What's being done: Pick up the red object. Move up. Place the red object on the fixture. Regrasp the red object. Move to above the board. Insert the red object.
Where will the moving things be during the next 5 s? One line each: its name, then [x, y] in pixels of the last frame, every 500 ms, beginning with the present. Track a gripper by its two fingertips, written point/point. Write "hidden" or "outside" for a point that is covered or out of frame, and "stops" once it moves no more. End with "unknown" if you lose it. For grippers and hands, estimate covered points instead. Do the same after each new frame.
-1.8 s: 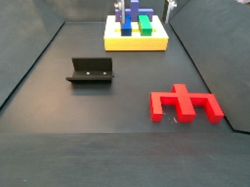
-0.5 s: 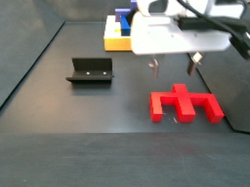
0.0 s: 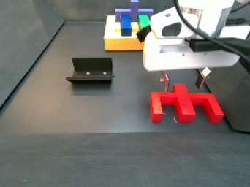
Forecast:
red three-pronged block: [184, 103] [184, 103] [184, 103] [186, 103] [188, 103] [188, 100] [188, 95] [187, 90] [183, 85] [167, 82] [149, 79]
gripper: [165, 89]/[196, 87] [168, 95]/[198, 93] [165, 96]/[196, 93] [164, 95]/[195, 93] [173, 93]/[186, 93] [173, 92]/[187, 92] [171, 91]/[185, 90] [175, 79]/[189, 78] [170, 76]/[185, 75] [151, 73]/[166, 73] [134, 69]/[149, 70]

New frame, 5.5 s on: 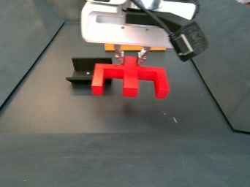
red three-pronged block: [131, 77] [116, 66] [102, 55] [95, 46] [91, 43] [90, 47] [92, 57] [90, 62] stops
gripper: [120, 66]/[135, 67] [107, 60]/[121, 61] [95, 44]/[111, 45] [90, 35]/[105, 36] [85, 30]/[99, 31] [81, 34]/[94, 34] [84, 45]/[97, 44] [83, 50]/[95, 49] [81, 51]/[93, 50] [71, 44]/[99, 42] [66, 34]/[97, 31]

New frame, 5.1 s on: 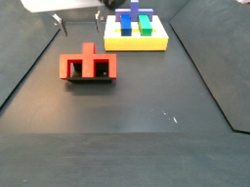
gripper: [66, 33]/[97, 30] [61, 29]/[95, 25] [62, 29]/[94, 23] [66, 29]/[95, 24] [66, 32]/[95, 28] [71, 43]/[99, 40] [75, 49]/[103, 47] [77, 54]/[104, 52] [77, 55]/[104, 52] [83, 53]/[96, 51] [84, 52]/[96, 51]

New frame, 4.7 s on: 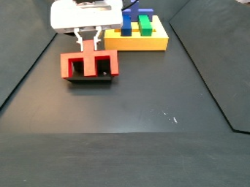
red three-pronged block: [89, 60] [89, 61] [90, 61] [83, 24] hidden hidden hidden hidden hidden [133, 4] [135, 9]
gripper: [83, 52]/[96, 51] [83, 52]/[95, 51] [83, 52]/[96, 51] [75, 13]/[90, 12] outside outside outside outside outside outside outside

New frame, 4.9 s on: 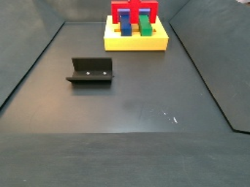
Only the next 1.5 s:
red three-pronged block: [134, 8] [138, 12] [137, 18] [137, 18]
gripper: outside [131, 4]/[142, 4] [131, 9]/[141, 9] [131, 10]/[141, 10]

